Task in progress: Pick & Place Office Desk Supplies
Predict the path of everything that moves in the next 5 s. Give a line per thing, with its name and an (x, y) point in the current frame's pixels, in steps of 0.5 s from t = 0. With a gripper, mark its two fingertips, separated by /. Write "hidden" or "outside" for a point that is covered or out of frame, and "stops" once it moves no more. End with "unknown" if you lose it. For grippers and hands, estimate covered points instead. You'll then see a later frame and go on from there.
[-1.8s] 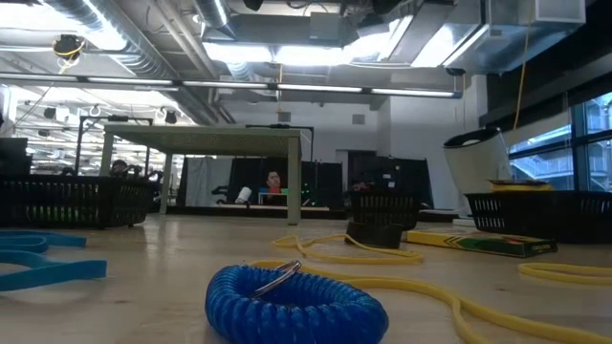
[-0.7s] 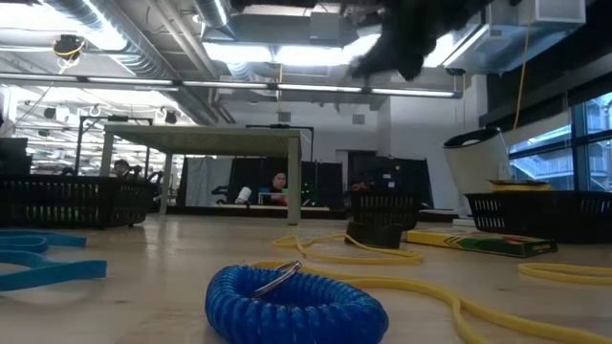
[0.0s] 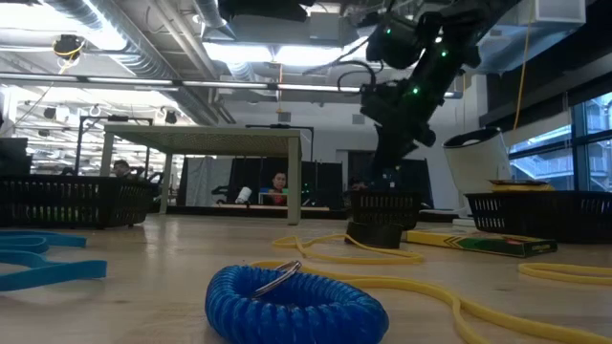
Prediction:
black wristband: (374, 235) (374, 235) (374, 235) (374, 235) (374, 235) (374, 235) (375, 232) (381, 192) (373, 111) (373, 146) (374, 182)
robot's left gripper: (305, 17)/(313, 3) (304, 10)/outside (300, 16)/(307, 2) (292, 62)/(297, 52) (290, 57)/(293, 43) (281, 41)/(281, 23) (280, 39)/(280, 21) (280, 39)/(280, 21) (281, 41)/(286, 31) (285, 56)/(294, 53) (288, 64)/(298, 60)
robot's right gripper: (374, 175)/(374, 175) (372, 182)/(377, 182) (378, 144)/(387, 153) (402, 109)/(403, 128) (384, 126)/(381, 143) (382, 236)/(376, 230) (383, 242)/(379, 238) (382, 195)/(382, 195) (362, 111)/(362, 111) (363, 158)/(363, 158) (367, 188)/(368, 188)

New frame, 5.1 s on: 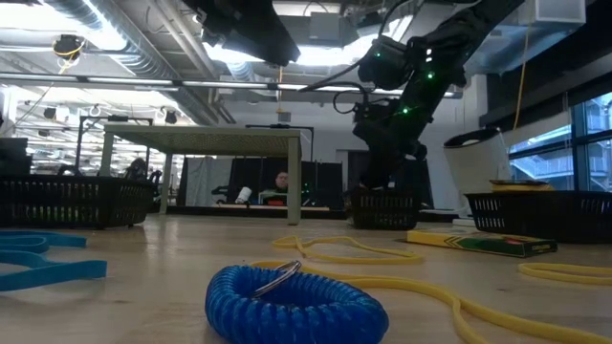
black wristband: (374, 183) (375, 198) hidden hidden hidden hidden hidden hidden hidden hidden hidden
robot's left gripper: (288, 63)/(298, 60) (291, 67)/(300, 59) (141, 142)/(140, 134) outside outside outside outside (171, 75)/(171, 75) outside outside outside
robot's right gripper: (367, 188)/(369, 188) (362, 188)/(372, 188) (354, 148)/(364, 158) (354, 137)/(362, 149) (355, 135)/(361, 148) (355, 135)/(361, 148) (353, 128)/(360, 144) (340, 31)/(332, 68) outside outside outside

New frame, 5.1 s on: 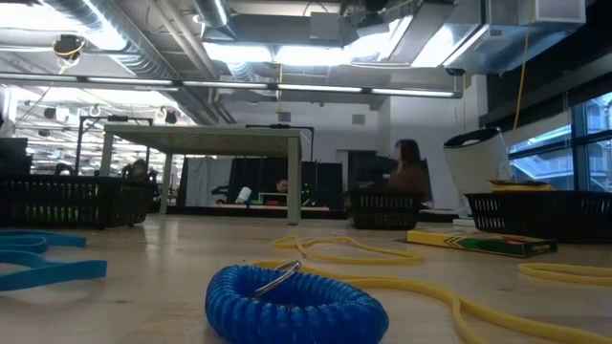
small black band: hidden hidden hidden hidden (363, 62) (385, 136) (386, 163) hidden hidden hidden hidden
robot's left gripper: outside outside outside outside (305, 14)/(315, 6) (299, 28)/(308, 21) (299, 29)/(308, 21) (299, 29)/(308, 20) (299, 29)/(308, 20) (283, 61)/(288, 49) (140, 161)/(130, 153)
robot's right gripper: outside outside outside outside (365, 89)/(365, 89) (384, 149)/(385, 149) (385, 179)/(386, 180) (381, 178)/(386, 179) (377, 177)/(390, 179) (370, 172)/(383, 176) (363, 167)/(374, 171)

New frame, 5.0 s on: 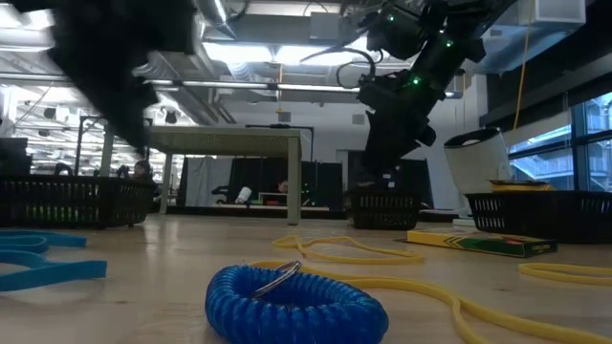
blue rubber band: (38, 239) (38, 239) (38, 239) (37, 240) (99, 188) hidden hidden hidden hidden hidden hidden
robot's left gripper: (140, 161)/(130, 153) (48, 215)/(11, 217) (54, 237)/(21, 242) (41, 246)/(31, 248) (103, 204)/(102, 204) (239, 48)/(239, 48) outside outside outside outside outside
robot's right gripper: (363, 167)/(374, 171) (363, 161)/(373, 166) (363, 161)/(374, 165) (363, 161)/(374, 165) (362, 153)/(373, 158) (345, 65)/(350, 83) outside outside outside outside/(320, 4) outside

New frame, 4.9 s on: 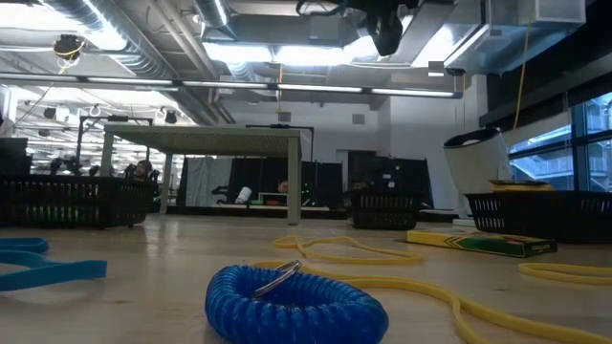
blue rubber band: hidden (348, 74) (375, 142) (385, 183) hidden hidden hidden hidden hidden hidden hidden
robot's left gripper: outside (290, 28)/(300, 27) (286, 45)/(296, 38) (285, 43)/(294, 37) (282, 34)/(290, 26) (273, 39)/(278, 26) (268, 81)/(272, 73) (290, 201)/(293, 209) (298, 238)/(295, 252) (297, 257)/(294, 266) (301, 252)/(301, 252)
robot's right gripper: outside (339, 76)/(339, 76) (383, 143)/(383, 143) (377, 182)/(378, 182) (372, 183)/(383, 183) (369, 145)/(381, 160) (386, 101)/(388, 121) (388, 96)/(390, 119) (382, 100)/(385, 118) (380, 100)/(384, 118) (374, 102)/(380, 115)

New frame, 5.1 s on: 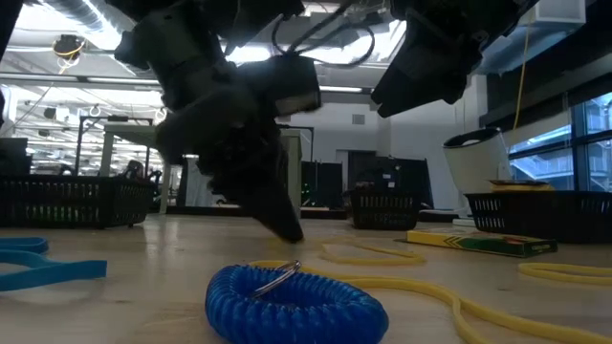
yellow rubber band: (353, 250) (364, 161) (404, 108) (365, 120) (378, 120) (376, 121) (373, 141) (377, 169) (376, 178) hidden hidden
robot's left gripper: (301, 236)/(301, 236) (335, 99)/(335, 99) (355, 62)/(355, 62) (365, 39)/(365, 39) (358, 36)/(358, 36) (356, 31)/(358, 30) (339, 57)/(348, 51) (334, 53)/(343, 44) (329, 27)/(336, 15) (327, 17)/(333, 3) (330, 41)/(340, 30)
robot's right gripper: (374, 102)/(380, 116) (368, 94)/(374, 109) (353, 72)/(355, 90) (353, 71)/(354, 90) (357, 76)/(357, 86) (354, 84)/(354, 84) (359, 123)/(359, 123) (366, 151)/(366, 151) (368, 157)/(369, 157) (364, 156)/(373, 159) (402, 136)/(409, 145)

